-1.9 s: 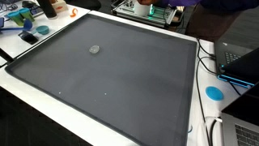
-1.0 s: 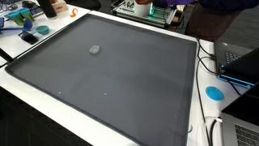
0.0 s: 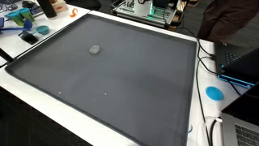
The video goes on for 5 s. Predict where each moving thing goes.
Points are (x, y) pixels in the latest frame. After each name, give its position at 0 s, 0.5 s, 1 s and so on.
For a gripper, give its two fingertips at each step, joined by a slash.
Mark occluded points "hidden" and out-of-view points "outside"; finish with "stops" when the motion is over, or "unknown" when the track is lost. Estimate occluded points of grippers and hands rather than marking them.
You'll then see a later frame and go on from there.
white scraper with markers: hidden hidden hidden hidden hidden (97, 11) (93, 19) (93, 23) (91, 31) (89, 40) (87, 45)
gripper: outside outside outside outside outside (96, 12)/(97, 13) (93, 19)/(94, 20) (94, 25)/(95, 25) (94, 34)/(95, 35) (89, 42)/(90, 42) (89, 47)/(89, 47)

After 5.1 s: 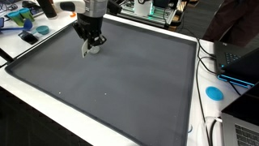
white scraper with markers: (87, 46) (83, 45) (80, 42) (79, 38) (80, 37) (80, 32) (75, 30) (70, 29) (66, 28) stops
gripper: (88, 48)/(89, 48) (83, 48)/(84, 48) (79, 44)/(79, 44) (78, 41)/(79, 41) (79, 40)/(80, 40) (81, 36)/(81, 36) (76, 33)/(76, 33) (70, 33)/(71, 33) (67, 32)/(67, 32) stops

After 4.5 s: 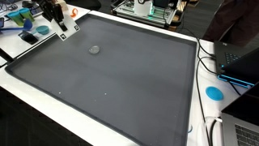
white scraper with markers: (65, 27) (66, 28) (68, 28) (71, 28) (76, 24) (80, 18) (84, 15) (86, 12) (87, 15) (90, 25) (92, 36)
gripper: (65, 31)/(66, 31) (66, 31)/(66, 31) (68, 32)/(68, 32) (72, 32)/(73, 32) (77, 27)/(78, 27) (82, 22)/(83, 22) (86, 18)/(87, 18) (87, 14)/(88, 13) (87, 14)/(88, 14) (91, 29)/(92, 29) (93, 40)/(94, 40)

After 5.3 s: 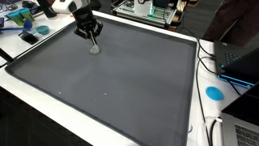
white scraper with markers: (94, 41) (95, 44) (95, 45) (96, 47) (95, 47) (94, 46) (93, 45) (92, 44) (90, 42) (88, 41) (87, 39)
gripper: (95, 44)/(95, 44) (95, 46)/(96, 46) (95, 47)/(96, 47) (97, 49)/(98, 49) (95, 50)/(96, 49) (95, 49)/(95, 48) (94, 48)/(94, 47) (93, 46)/(93, 46) (91, 45)/(92, 45) (90, 43)/(90, 43) (88, 41)/(89, 41)

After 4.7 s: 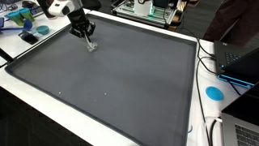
white scraper with markers: (88, 40) (87, 39) (85, 38) (84, 37) (84, 36) (84, 36) (80, 38) (77, 39) (75, 34) (80, 28) (83, 26)
gripper: (89, 42)/(89, 42) (88, 41)/(88, 41) (86, 39)/(87, 39) (85, 37)/(85, 37) (84, 36)/(85, 36) (85, 37)/(86, 37) (82, 42)/(83, 42) (78, 44)/(79, 44) (74, 37)/(75, 37) (81, 31)/(82, 31) (83, 29)/(84, 29)

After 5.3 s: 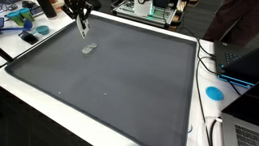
white scraper with markers: (83, 26) (86, 27) (89, 27) (92, 29) (94, 35) (94, 38) (91, 40) (88, 40) (84, 39) (79, 37) (72, 33)
gripper: (83, 29)/(84, 29) (82, 26)/(83, 26) (87, 25)/(88, 26) (93, 31)/(94, 31) (96, 38)/(97, 38) (94, 40)/(95, 40) (92, 41)/(93, 41) (88, 42)/(89, 42) (83, 41)/(84, 42) (78, 40)/(79, 40) (71, 36)/(72, 37)

